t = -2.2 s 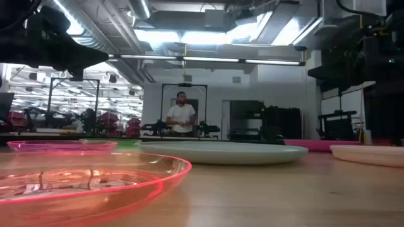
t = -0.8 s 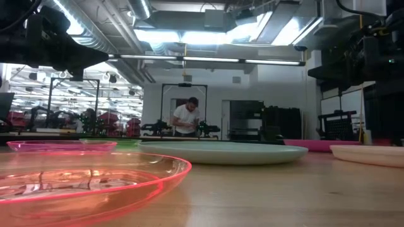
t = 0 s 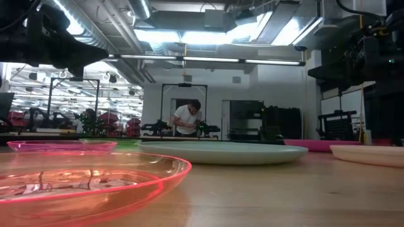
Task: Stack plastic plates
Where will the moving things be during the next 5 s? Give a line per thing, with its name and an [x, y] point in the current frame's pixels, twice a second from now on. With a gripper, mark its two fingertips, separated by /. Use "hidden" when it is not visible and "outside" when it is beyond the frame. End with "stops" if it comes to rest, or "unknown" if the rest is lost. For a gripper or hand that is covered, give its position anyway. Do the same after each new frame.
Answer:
robot's left gripper: [108, 54]/[108, 54] [107, 33]/[107, 33] [112, 22]/[112, 22] [121, 20]/[120, 20] [133, 15]/[133, 15] [141, 10]/[140, 10] [141, 10]/[140, 9] [141, 10]/[140, 9] [141, 10]/[140, 10] [141, 10]/[140, 10] [140, 4]/[140, 4]
robot's right gripper: [311, 73]/[311, 73] [311, 69]/[311, 69] [309, 71]/[309, 71] [296, 58]/[296, 58] [300, 43]/[300, 43] [351, 26]/[351, 26] [389, 81]/[381, 84] outside/[403, 140] outside outside [392, 105]/[392, 105]

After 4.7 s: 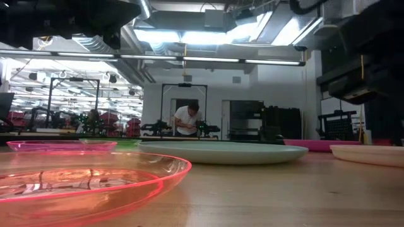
dark green plate: hidden [393, 68] [329, 88] [266, 109] [227, 124] [224, 132] [223, 136] stops
robot's right gripper: outside [352, 81]/[352, 81] [270, 74]/[270, 74] [237, 85]/[237, 86] [236, 109]/[236, 110] [231, 123]/[231, 123] [232, 127]/[232, 127] [235, 115]/[236, 117] [278, 81]/[277, 84] [300, 98]/[300, 98] [306, 123]/[308, 121]

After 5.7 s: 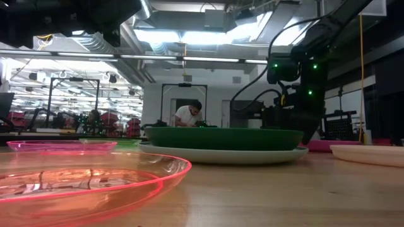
opaque magenta plate: [321, 146] [316, 143] [310, 141] [296, 131] [270, 110] [244, 91] [230, 95] [229, 112] hidden hidden hidden
robot's right gripper: [306, 142]/[308, 139] [304, 148]/[306, 145] [306, 146]/[306, 145] [296, 123]/[296, 123] [277, 101]/[277, 101] [267, 77]/[267, 77] [265, 90]/[264, 90] [263, 117]/[262, 117] [280, 105]/[268, 105] [314, 78]/[302, 80] [324, 83]/[314, 84]

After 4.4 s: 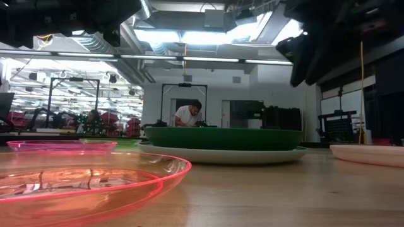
peach plate: [384, 156] [384, 156] [384, 156] [384, 156] [384, 156] [384, 156] [386, 156] [385, 157] [375, 157] [373, 153] [369, 141]
robot's right gripper: [309, 80]/[297, 82] [323, 79]/[313, 79] [330, 107]/[322, 108] [328, 116]/[321, 117] [336, 133]/[328, 134] [337, 133]/[328, 134] [337, 134]/[329, 135] [345, 156]/[335, 155] [341, 156]/[340, 156] [337, 142]/[337, 142] [333, 129]/[333, 129]

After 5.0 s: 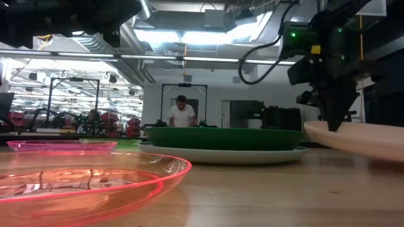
peach plate: [369, 141] [364, 114] [336, 77] [277, 76] [251, 79] [239, 95] [233, 108] [228, 113] [224, 119] hidden hidden
robot's left gripper: [141, 6]/[141, 6] [141, 6]/[141, 6] [141, 6]/[141, 6] [141, 6]/[141, 6] [141, 6]/[141, 6] [142, 7]/[141, 6] [142, 7]/[141, 7] [142, 8]/[141, 7] [142, 8]/[141, 7] [142, 8]/[141, 8] [145, 15]/[144, 14]
robot's right gripper: [333, 129]/[333, 129] [327, 114]/[327, 114] [292, 79]/[292, 79] [261, 68]/[261, 68] [249, 71]/[249, 71] [240, 89]/[240, 89] [237, 96]/[237, 96] [229, 109]/[229, 109] [227, 110]/[227, 110] [224, 97]/[224, 98] [251, 78]/[250, 80]

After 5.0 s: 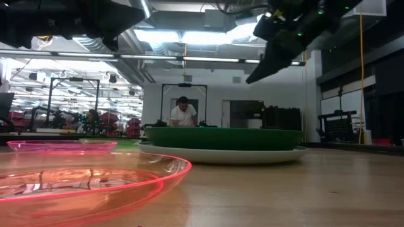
translucent pink-purple plate: [62, 148] [62, 148] [62, 148] [62, 148] [62, 148] [62, 148] [62, 148] [62, 148] [75, 146] [84, 137] [119, 98]
robot's left gripper: [145, 15]/[144, 14] [154, 40]/[152, 35] [148, 61]/[146, 56] [139, 88]/[137, 84] [99, 96]/[94, 92] [71, 118]/[62, 117] [59, 144]/[47, 147] [64, 149]/[55, 153] [63, 150]/[62, 150] [72, 131]/[72, 131] [110, 88]/[110, 88]
robot's right gripper: [251, 78]/[250, 80] [260, 89]/[258, 91] [258, 88]/[256, 90] [258, 88]/[256, 90] [258, 88]/[256, 90] [257, 92]/[256, 93] [257, 95]/[256, 97] [255, 101]/[254, 103] [255, 102]/[254, 103] [255, 102]/[254, 103] [259, 102]/[257, 103]

